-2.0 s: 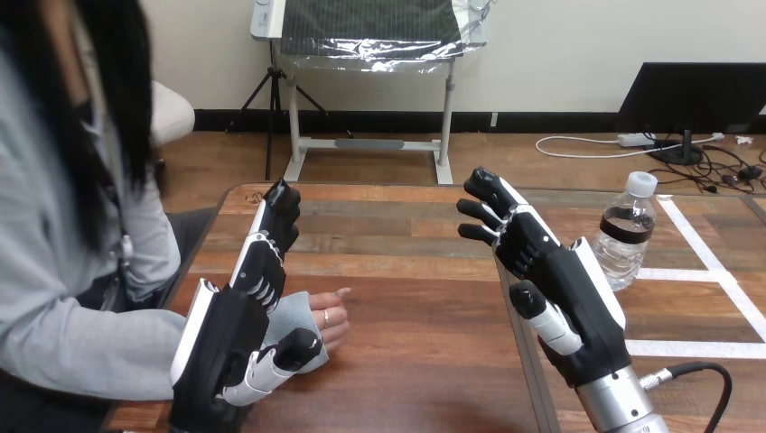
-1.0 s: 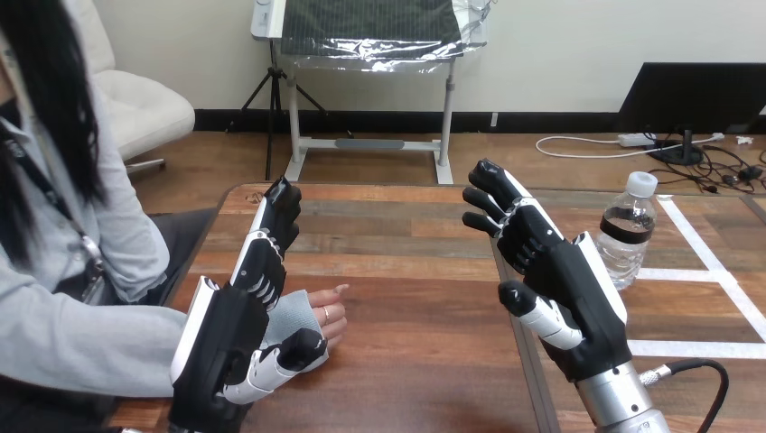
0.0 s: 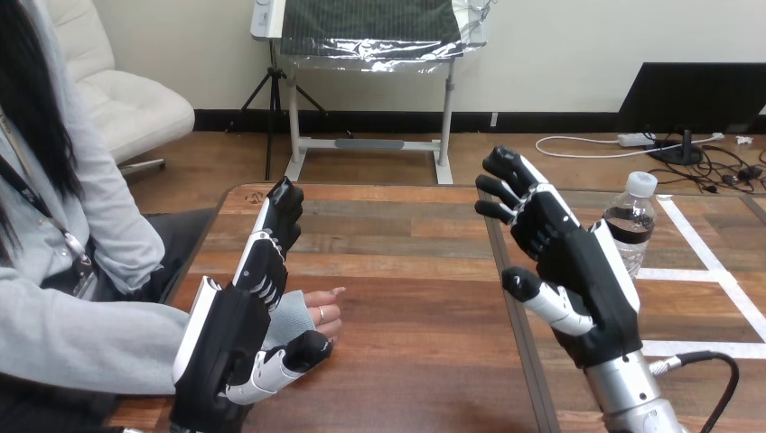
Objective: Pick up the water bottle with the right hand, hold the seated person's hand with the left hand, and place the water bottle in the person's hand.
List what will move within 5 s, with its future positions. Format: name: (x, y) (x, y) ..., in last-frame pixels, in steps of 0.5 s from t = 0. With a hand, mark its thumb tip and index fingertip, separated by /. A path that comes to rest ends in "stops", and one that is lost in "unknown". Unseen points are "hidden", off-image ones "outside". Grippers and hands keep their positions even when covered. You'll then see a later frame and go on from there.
right robot hand: (507, 276)/(498, 150) (511, 271)/(505, 145) (514, 266)/(512, 140) (517, 261)/(519, 135) (555, 219)/(582, 95) (596, 174)/(647, 53) (613, 153)/(673, 51) (623, 137)/(690, 59) (618, 143)/(687, 88) (610, 154)/(682, 118) (602, 171)/(675, 143)

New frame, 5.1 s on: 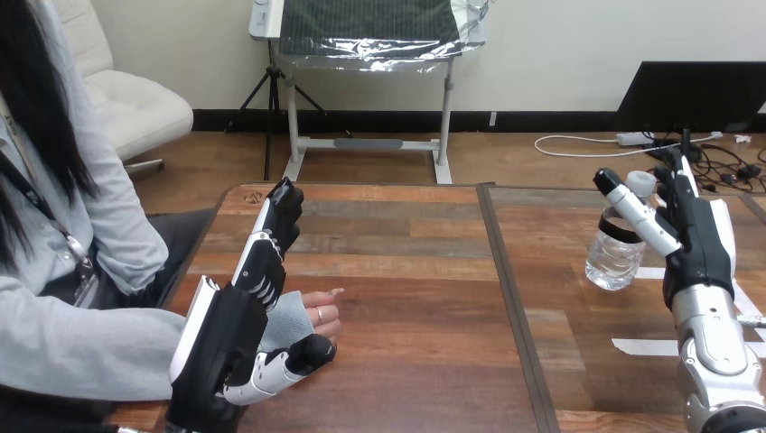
left robot hand: (330, 347)/(287, 181) (326, 348)/(281, 182) (320, 350)/(275, 182) (315, 353)/(269, 182) (311, 356)/(267, 183) (310, 360)/(267, 184) (304, 366)/(261, 186) (298, 371)/(256, 188) (293, 377)/(251, 189) (293, 382)/(248, 191) (291, 391)/(245, 200)
right robot hand: (600, 175)/(674, 148) (600, 173)/(673, 151) (597, 178)/(673, 156) (594, 183)/(673, 161) (592, 191)/(673, 172) (589, 197)/(671, 176) (588, 201)/(671, 181) (587, 205)/(671, 185) (586, 207)/(670, 189) (586, 202)/(669, 187) (582, 201)/(662, 189)

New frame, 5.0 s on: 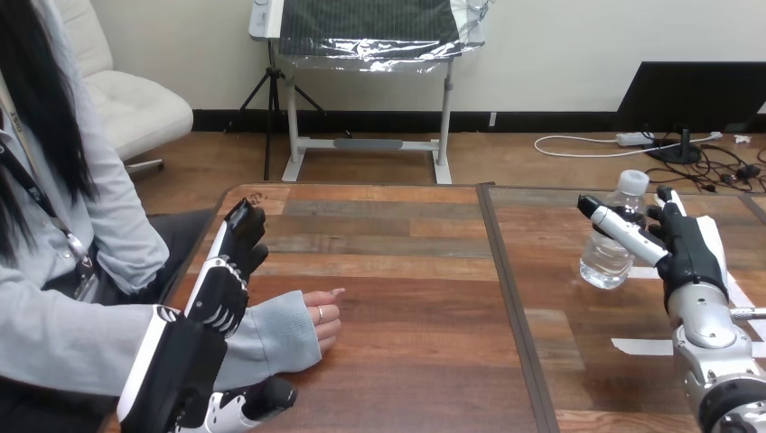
clear water bottle: (615, 232) (608, 231) (603, 230) (593, 230) (572, 230) (541, 232) (540, 233) (540, 233) (538, 231) (536, 228) (534, 225)
right robot hand: (582, 201)/(662, 189) (573, 200)/(656, 187) (565, 200)/(649, 182) (559, 204)/(634, 181) (552, 210)/(607, 188) (542, 213)/(578, 197) (538, 212)/(571, 200) (535, 211)/(569, 199) (533, 208)/(569, 192) (530, 204)/(573, 184) (526, 198)/(579, 178)

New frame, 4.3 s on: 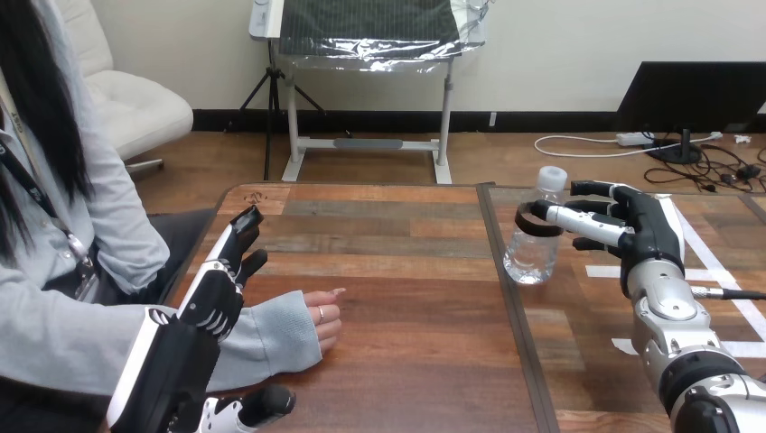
clear water bottle: (536, 228) (535, 226) (534, 224) (533, 222) (533, 222) (533, 222) (533, 222) (533, 222) (531, 222) (523, 222) (511, 220)
left robot hand: (290, 398)/(256, 208) (290, 399)/(256, 209) (291, 400)/(256, 209) (292, 401)/(256, 209) (290, 402)/(255, 209) (289, 403)/(253, 209) (287, 402)/(251, 209) (285, 406)/(248, 216) (285, 414)/(249, 226) (281, 417)/(243, 232) (281, 420)/(243, 233)
right robot hand: (531, 207)/(571, 187) (528, 201)/(576, 181) (524, 194)/(582, 175) (520, 189)/(586, 170) (519, 188)/(586, 170) (518, 188)/(586, 170) (516, 192)/(586, 173) (509, 202)/(581, 178) (497, 208)/(569, 177) (485, 209)/(555, 171) (472, 219)/(541, 171)

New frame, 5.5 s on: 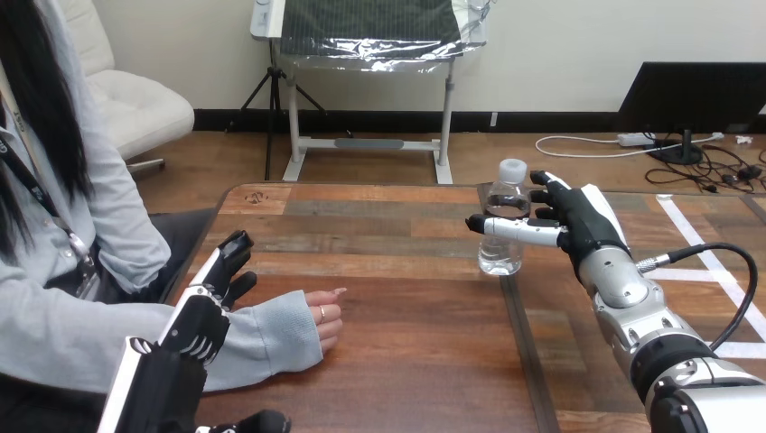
clear water bottle: (504, 219) (491, 224) (487, 225) (483, 226) stops
left robot hand: (285, 422)/(245, 232) (287, 426)/(248, 232) (289, 427)/(250, 233) (290, 428)/(252, 234) (291, 429)/(254, 234) (291, 426)/(254, 233) (291, 423)/(255, 232) (292, 416)/(257, 229) (294, 410)/(260, 227) (295, 406)/(261, 226) (297, 403)/(263, 225)
right robot hand: (468, 222)/(534, 176) (470, 230)/(518, 185) (475, 231)/(516, 194) (479, 232)/(514, 202) (482, 231)/(514, 206) (481, 222)/(520, 198) (479, 213)/(526, 190) (482, 210)/(538, 188) (484, 205)/(543, 179) (483, 195)/(543, 161) (482, 185)/(542, 144)

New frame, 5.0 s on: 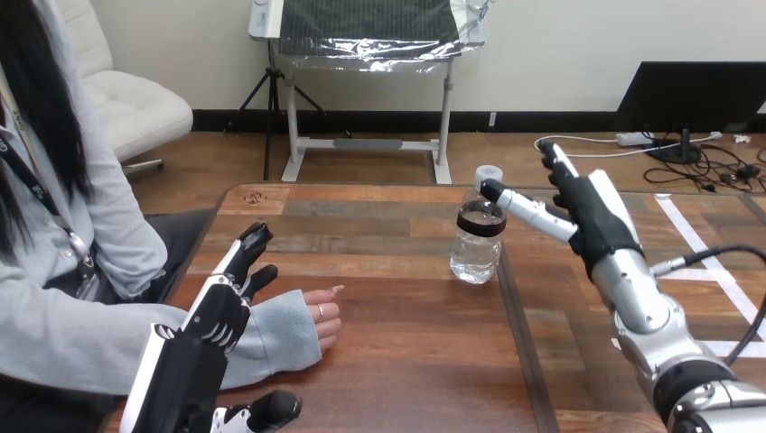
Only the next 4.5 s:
clear water bottle: (480, 227) (480, 227) (480, 227) (480, 227) (480, 227) (481, 229) (482, 231) (483, 233) (485, 240) (486, 245)
left robot hand: (297, 403)/(263, 225) (298, 403)/(263, 225) (299, 405)/(262, 223) (301, 406)/(263, 221) (304, 409)/(264, 221) (307, 412)/(267, 223) (310, 416)/(269, 225) (312, 419)/(273, 227) (313, 419)/(279, 229) (314, 420)/(284, 231)
right robot hand: (482, 185)/(542, 144) (468, 170)/(526, 120) (454, 155)/(509, 94) (442, 141)/(492, 77) (434, 144)/(479, 84) (430, 164)/(472, 111) (426, 186)/(466, 142) (422, 204)/(461, 169) (414, 209)/(454, 182) (407, 213)/(449, 193)

